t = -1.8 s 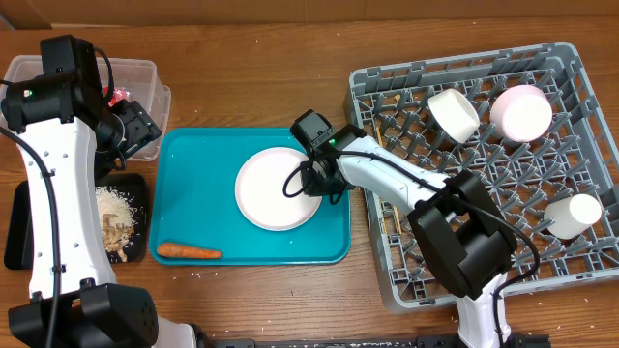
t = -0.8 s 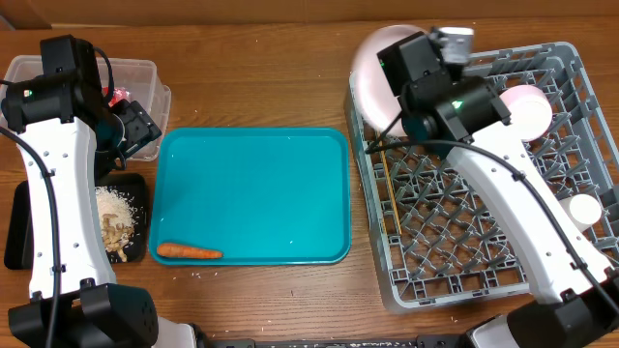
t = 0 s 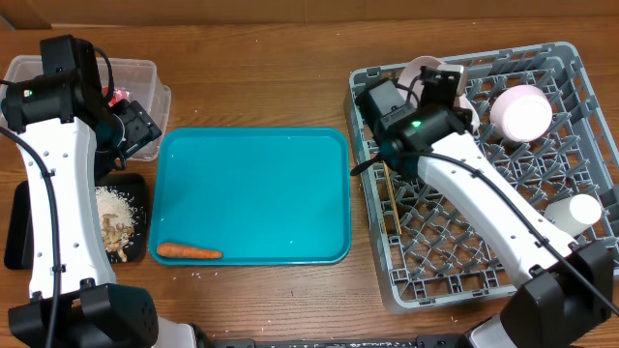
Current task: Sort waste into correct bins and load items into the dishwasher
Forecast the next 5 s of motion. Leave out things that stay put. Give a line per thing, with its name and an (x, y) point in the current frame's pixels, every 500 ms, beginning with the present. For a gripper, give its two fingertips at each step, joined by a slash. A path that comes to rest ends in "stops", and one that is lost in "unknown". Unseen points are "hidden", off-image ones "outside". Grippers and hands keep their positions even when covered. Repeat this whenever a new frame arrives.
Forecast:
pale pink plate: (435, 97) (410, 115) (389, 132) (381, 139) stops
robot's left gripper: (116, 164)/(151, 138) (116, 164)/(151, 138) (116, 164)/(151, 138) (116, 170)/(153, 142) (150, 202)/(190, 177) (171, 262)/(219, 233) (165, 276)/(198, 234) (168, 266)/(198, 227) (175, 255)/(202, 222) (186, 240)/(195, 230) (185, 242)/(192, 235)
robot's right gripper: (465, 121)/(466, 121) (453, 129)/(453, 129) (370, 158)/(397, 154) (372, 136)/(417, 137) (464, 131)/(518, 152) (482, 151)/(535, 175) stops

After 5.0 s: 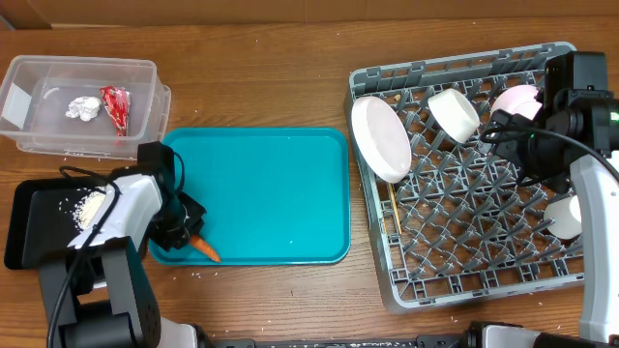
orange carrot: (195, 242) (164, 192) (79, 209) (81, 219) (82, 225) stops
robot's left gripper: (185, 242)/(192, 235) (151, 190)/(159, 183) (60, 211)/(65, 201) (53, 219)/(57, 210) (74, 232)/(79, 224) (65, 244)/(84, 217) (61, 191)/(91, 160) (145, 213)/(199, 195) (142, 217)/(197, 201) (123, 246)/(186, 232) (126, 255)/(189, 241)
robot's right gripper: (481, 149)/(533, 173) (481, 149)/(534, 173) (482, 145)/(534, 169) (482, 141)/(534, 165) (482, 137)/(534, 161) (483, 130)/(534, 154) (481, 118)/(533, 139) (452, 169)/(502, 182) (467, 185)/(522, 191) (477, 206)/(536, 211) (477, 206)/(535, 211)

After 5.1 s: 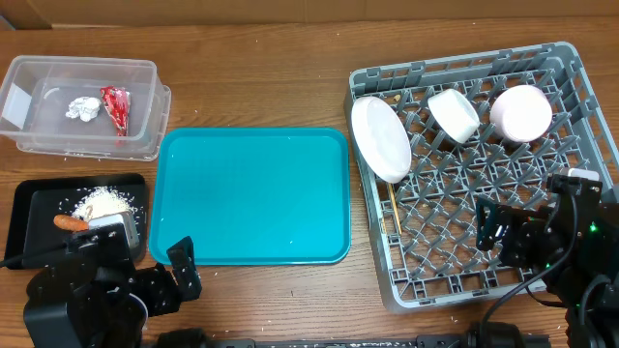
robot's left gripper: (126, 255)/(189, 241) (127, 255)/(189, 241) (127, 255)/(189, 241) (127, 255)/(189, 241) (127, 255)/(189, 241) (127, 255)/(189, 241) (127, 255)/(190, 241) (137, 253)/(195, 241) (146, 214)/(199, 206) (152, 208)/(205, 203) (152, 207)/(205, 203)
robot's right gripper: (477, 206)/(536, 211) (480, 195)/(540, 197) (462, 219)/(519, 212) (454, 190)/(510, 183) (441, 200)/(492, 191) stops

